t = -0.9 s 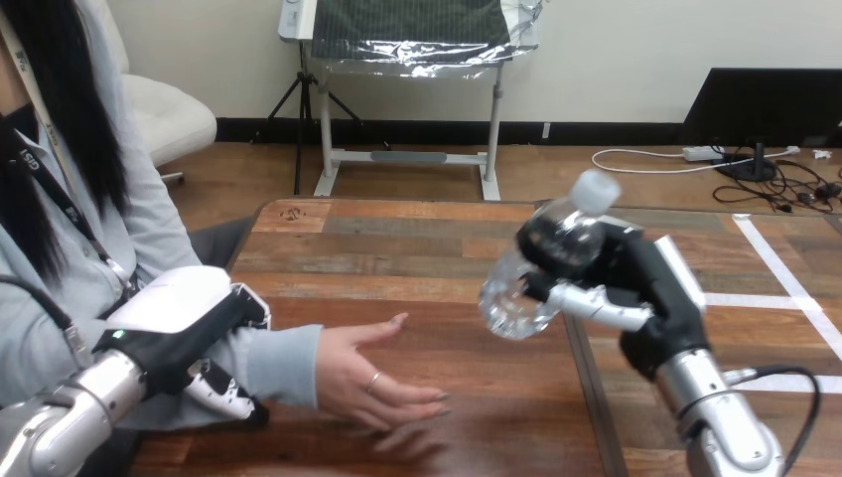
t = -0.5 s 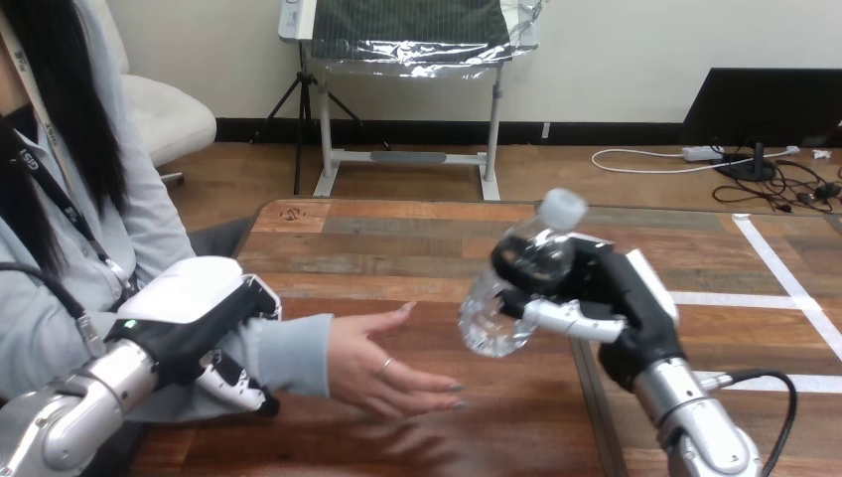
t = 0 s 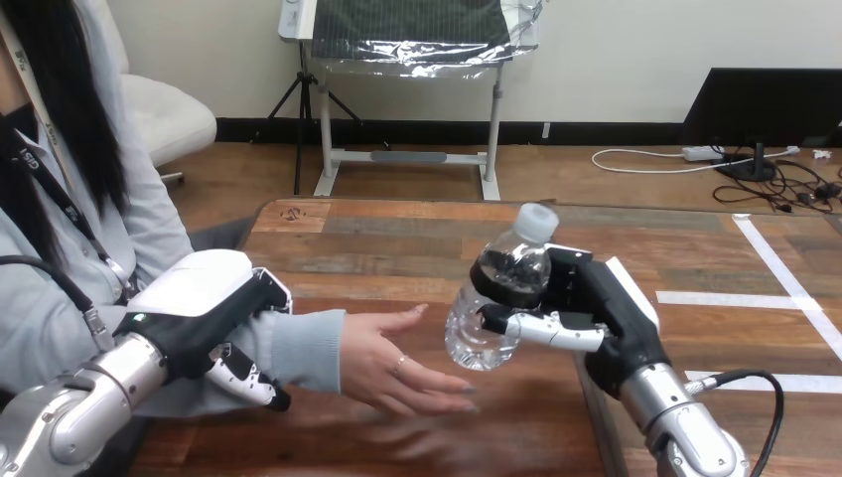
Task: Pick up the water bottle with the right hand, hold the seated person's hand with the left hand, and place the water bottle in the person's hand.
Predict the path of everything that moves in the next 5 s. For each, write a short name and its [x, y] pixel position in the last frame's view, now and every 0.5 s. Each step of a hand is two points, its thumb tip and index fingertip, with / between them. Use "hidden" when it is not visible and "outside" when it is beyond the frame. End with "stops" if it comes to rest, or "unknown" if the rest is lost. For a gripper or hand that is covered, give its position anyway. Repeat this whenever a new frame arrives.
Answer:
clear water bottle with black band: [499, 290] [484, 298] [464, 308] [451, 314] [448, 315] [444, 317] [442, 318] [442, 318] [442, 316] [440, 314] [437, 307]
left robot hand: [283, 403]/[282, 316] [288, 399]/[286, 312] [291, 398]/[291, 311] [294, 398]/[295, 310] [296, 398]/[297, 310] [299, 398]/[298, 311] [300, 398]/[299, 311] [300, 398]/[299, 310] [301, 397]/[299, 310] [303, 396]/[303, 310] [312, 392]/[317, 306]
right robot hand: [482, 315]/[488, 274] [467, 324]/[470, 281] [444, 338]/[452, 291] [429, 347]/[439, 298] [425, 349]/[436, 299] [421, 351]/[433, 300] [418, 352]/[432, 300] [417, 352]/[432, 300] [418, 351]/[432, 300] [417, 350]/[433, 298] [418, 347]/[439, 291]
person's hand: [425, 307]/[474, 387] [426, 307]/[482, 382] [427, 316]/[484, 384] [427, 322]/[484, 384] [426, 323]/[479, 382] [425, 325]/[475, 379] [425, 325]/[472, 378] [425, 325]/[471, 378] [425, 324]/[471, 377] [423, 323]/[468, 376] [420, 318]/[462, 371]

